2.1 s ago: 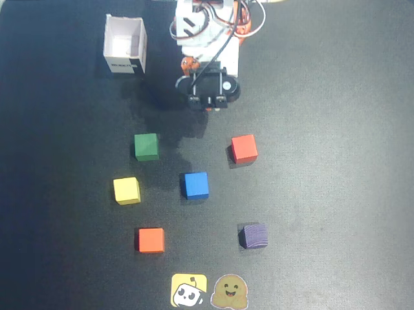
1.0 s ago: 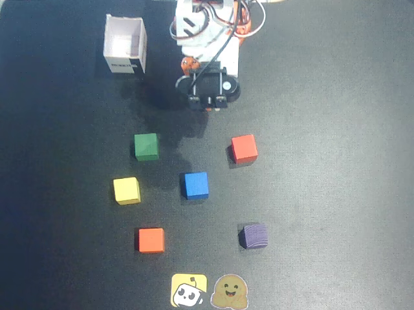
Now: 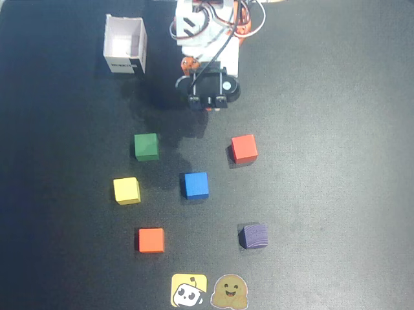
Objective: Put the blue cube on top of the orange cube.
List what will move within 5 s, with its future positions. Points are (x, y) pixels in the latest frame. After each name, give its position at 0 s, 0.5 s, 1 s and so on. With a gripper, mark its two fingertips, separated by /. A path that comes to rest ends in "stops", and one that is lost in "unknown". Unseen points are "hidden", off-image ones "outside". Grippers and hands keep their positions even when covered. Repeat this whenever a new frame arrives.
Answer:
gripper: (213, 107)/(211, 106) (213, 107)/(211, 106) (213, 107)/(211, 106) (213, 107)/(211, 106) (213, 107)/(211, 106) (213, 107)/(211, 106) (212, 107)/(209, 107) (213, 129)/(192, 127) (214, 171)/(190, 169) (214, 180)/(192, 178) (210, 180)/(192, 178)

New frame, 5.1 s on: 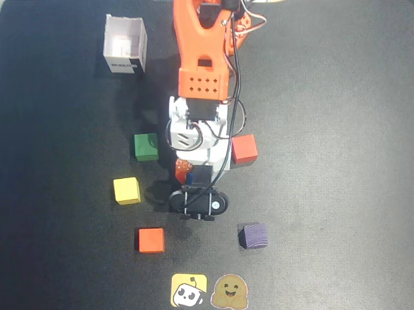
blue cube: (197, 185) (196, 183) (189, 168) (175, 179) (158, 198) (142, 217) (145, 229) (149, 237) stops
gripper: (209, 181)/(192, 179) (207, 184)/(193, 182) (202, 175)/(188, 172) (174, 168)/(160, 163) (162, 190)/(149, 184) (153, 208)/(139, 203) (157, 224)/(143, 220) (161, 232)/(147, 228) (162, 235)/(148, 230) (164, 235)/(145, 228) (165, 235)/(145, 227)

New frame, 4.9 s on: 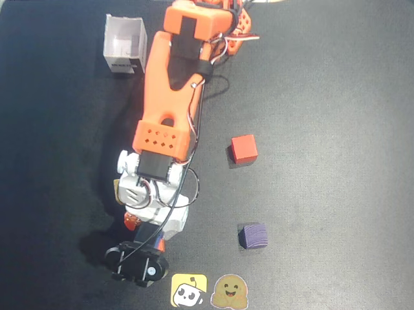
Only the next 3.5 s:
gripper: (164, 236)/(143, 228) (165, 231)/(143, 223) (170, 206)/(163, 204) (192, 164)/(191, 164) (202, 147)/(202, 147) (209, 121)/(209, 121) (211, 107)/(210, 107) (211, 106)/(210, 106)

